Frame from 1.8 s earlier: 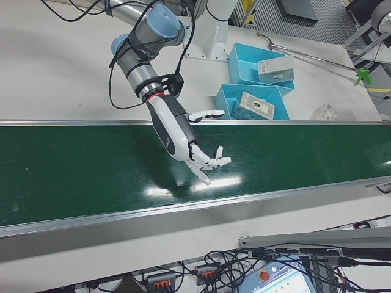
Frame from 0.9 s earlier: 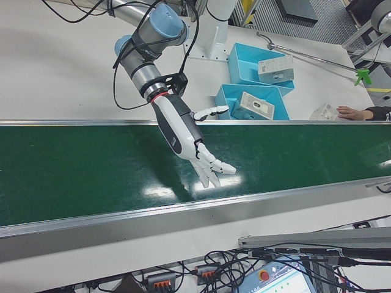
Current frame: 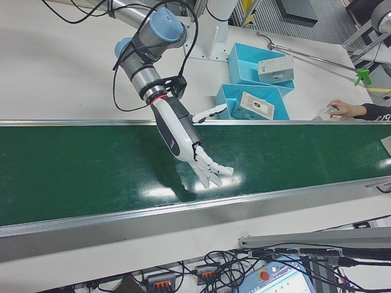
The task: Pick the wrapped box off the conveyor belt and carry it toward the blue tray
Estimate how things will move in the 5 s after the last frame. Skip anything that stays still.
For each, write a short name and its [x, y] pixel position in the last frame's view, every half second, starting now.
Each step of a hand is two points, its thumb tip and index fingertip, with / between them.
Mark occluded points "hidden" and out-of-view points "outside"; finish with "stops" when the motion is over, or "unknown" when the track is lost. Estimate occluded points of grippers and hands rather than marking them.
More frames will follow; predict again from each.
plastic-wrapped white box: [390, 137] [390, 139] [390, 140] [388, 140] [386, 140] [382, 140] [376, 140] [371, 140] [365, 140] [359, 140] [352, 140]
white five-fingered robot hand: [227, 106]/[233, 172] [227, 113]/[238, 168] [228, 115]/[241, 166] [230, 110]/[242, 165] [232, 105]/[242, 164] [233, 104]/[243, 163] [234, 107]/[243, 162] [234, 110]/[242, 164] [233, 115]/[241, 170] [242, 116]/[252, 173] [249, 117]/[261, 174]

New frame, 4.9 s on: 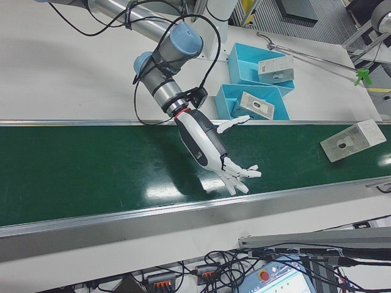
plastic-wrapped white box: [353, 140] [346, 141] [339, 141] [333, 141] [327, 142] [318, 142] [309, 142] [299, 142] [292, 141] [286, 140] [281, 133]
white five-fingered robot hand: [249, 117]/[261, 175] [249, 117]/[262, 174] [249, 117]/[263, 174] [249, 117]/[263, 174] [249, 116]/[263, 174] [252, 115]/[267, 172] [255, 115]/[271, 170] [258, 114]/[276, 168] [263, 112]/[282, 167] [268, 111]/[288, 166] [266, 114]/[288, 154]

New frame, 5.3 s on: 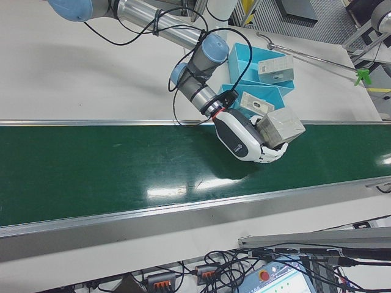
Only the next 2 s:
plastic-wrapped white box: [279, 128] [288, 100] [296, 72] [289, 73] [277, 82]
white five-fingered robot hand: [261, 118]/[287, 143] [274, 89]/[293, 117] [287, 60]/[300, 90] [280, 62]/[293, 92] [268, 71]/[281, 102]

